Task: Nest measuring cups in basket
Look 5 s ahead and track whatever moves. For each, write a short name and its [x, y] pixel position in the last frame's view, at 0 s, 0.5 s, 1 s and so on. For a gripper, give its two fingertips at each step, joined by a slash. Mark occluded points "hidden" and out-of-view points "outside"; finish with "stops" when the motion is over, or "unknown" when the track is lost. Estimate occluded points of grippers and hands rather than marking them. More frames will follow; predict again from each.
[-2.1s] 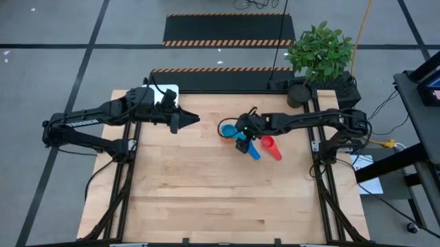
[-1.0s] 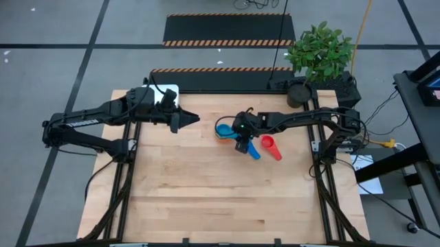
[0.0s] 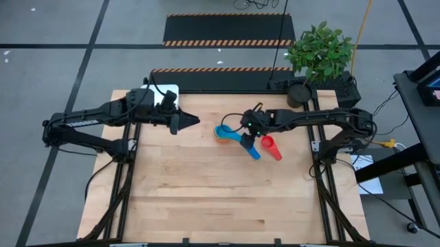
red measuring cup: [270, 146] [270, 146] [270, 146] [270, 146] [270, 146] [270, 146] [264, 144] [249, 143] [234, 144] [228, 146] [229, 146]
robot's left gripper: [199, 118]/[200, 121] [199, 120]/[200, 123] [199, 120]/[200, 123] [199, 120]/[200, 123] [199, 118]/[200, 120] [198, 114]/[200, 116] [193, 122]/[198, 121] [199, 124]/[206, 123] [201, 130]/[207, 128] [205, 136]/[211, 133] [219, 139]/[223, 137]
robot's right gripper: [242, 137]/[247, 128] [258, 141]/[266, 132] [270, 151]/[280, 140] [270, 161]/[281, 150] [273, 157]/[280, 151] [273, 156]/[278, 153] [266, 157]/[270, 155] [251, 154]/[255, 151] [236, 155]/[239, 151] stops

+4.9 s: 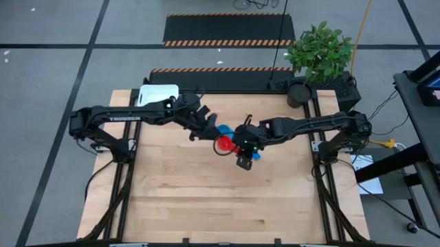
red measuring cup: [229, 145] [230, 147] [230, 147] [230, 144] [226, 136] [225, 126] [227, 123] [228, 120] stops
robot's left gripper: [219, 139]/[223, 137] [220, 141]/[222, 140] [221, 141]/[221, 141] [219, 138]/[219, 138] [214, 130]/[214, 130] [211, 121]/[211, 121] [211, 120]/[211, 120] [212, 117]/[212, 117] stops
robot's right gripper: [237, 156]/[239, 150] [237, 156]/[239, 150] [237, 155]/[239, 150] [238, 155]/[241, 146] [239, 152]/[244, 143] [235, 149]/[239, 141] [232, 145]/[234, 141] [252, 125]/[248, 125] [254, 122]/[250, 121] [254, 118]/[250, 118] [255, 116]/[250, 117]

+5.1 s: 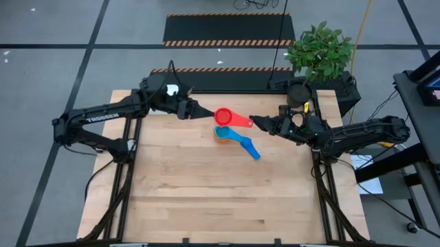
red measuring cup: [230, 118] [232, 117] [234, 116] [236, 115] [233, 122] [230, 130] [228, 130] [228, 130] stops
robot's left gripper: [213, 114]/[213, 114] [219, 114]/[219, 114] [219, 112]/[219, 112] [220, 109]/[220, 109] [210, 108]/[214, 110] [201, 110]/[207, 113] stops
robot's right gripper: [255, 116]/[250, 117] [253, 119]/[250, 119] [252, 120]/[250, 119] [250, 121]/[250, 121] [248, 122]/[248, 122] [238, 131]/[238, 131] [234, 130]/[234, 130] [234, 131]/[234, 132] [234, 133]/[237, 135] [236, 134]/[240, 136] [244, 138]/[249, 138]

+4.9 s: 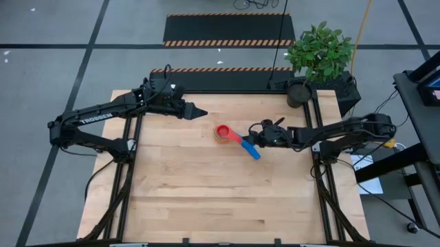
robot's left gripper: [200, 111]/[207, 113] [201, 113]/[208, 115] [202, 117]/[210, 117] [204, 120]/[211, 119] [203, 118]/[211, 117] [203, 118]/[210, 116] [203, 117]/[210, 117] [202, 118]/[210, 121] [199, 125]/[206, 133] [195, 128]/[202, 138] [194, 125]/[202, 134]
robot's right gripper: [242, 137]/[247, 138] [243, 142]/[247, 139] [239, 147]/[245, 135] [236, 144]/[242, 132] [237, 142]/[240, 134] [237, 141]/[240, 135] [240, 145]/[246, 139] [251, 152]/[258, 151] [253, 152]/[261, 154] [252, 152]/[259, 157] [256, 153]/[263, 158]

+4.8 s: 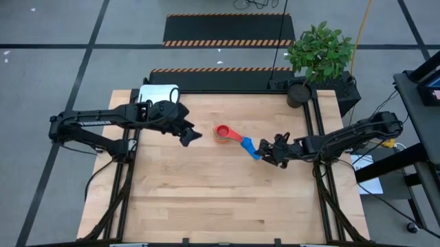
blue measuring cup: [250, 148] [250, 148] [250, 148] [250, 145] [253, 134] [256, 123] [256, 110] [245, 93] [232, 118] [226, 131] [222, 131]
robot's left gripper: [194, 126]/[202, 135] [194, 125]/[202, 134] [194, 124]/[203, 133] [198, 127]/[206, 134] [200, 131]/[207, 139] [200, 134]/[207, 143] [200, 137]/[207, 144] [214, 129]/[213, 134] [211, 123]/[210, 142] [207, 116]/[211, 137] [206, 115]/[211, 136]
robot's right gripper: [255, 153]/[261, 158] [260, 154]/[267, 159] [254, 155]/[260, 161] [252, 153]/[257, 158] [256, 151]/[258, 153] [264, 142]/[264, 142] [264, 121]/[264, 121] [261, 103]/[261, 103] [253, 118]/[253, 118] [244, 130]/[244, 130] [242, 130]/[242, 130]

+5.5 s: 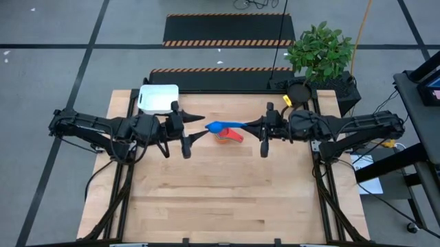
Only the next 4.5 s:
blue measuring cup: [221, 126] [221, 126] [222, 128] [214, 126] [208, 125] [209, 130] [214, 130] [219, 132] stops
robot's left gripper: [205, 117]/[209, 130] [207, 122]/[209, 129] [208, 128]/[208, 129] [206, 126]/[206, 126] [193, 124]/[193, 125] [193, 127]/[193, 127] [198, 127]/[198, 127] [204, 130]/[204, 130] [205, 130]/[205, 131] [205, 123]/[207, 129]
robot's right gripper: [242, 127]/[242, 127] [241, 127]/[241, 127] [241, 127]/[241, 127] [241, 129]/[242, 127] [242, 135]/[245, 137] [241, 126]/[236, 135] [238, 130]/[232, 141] [237, 128]/[233, 134] [237, 128]/[235, 131] [237, 128]/[237, 128]

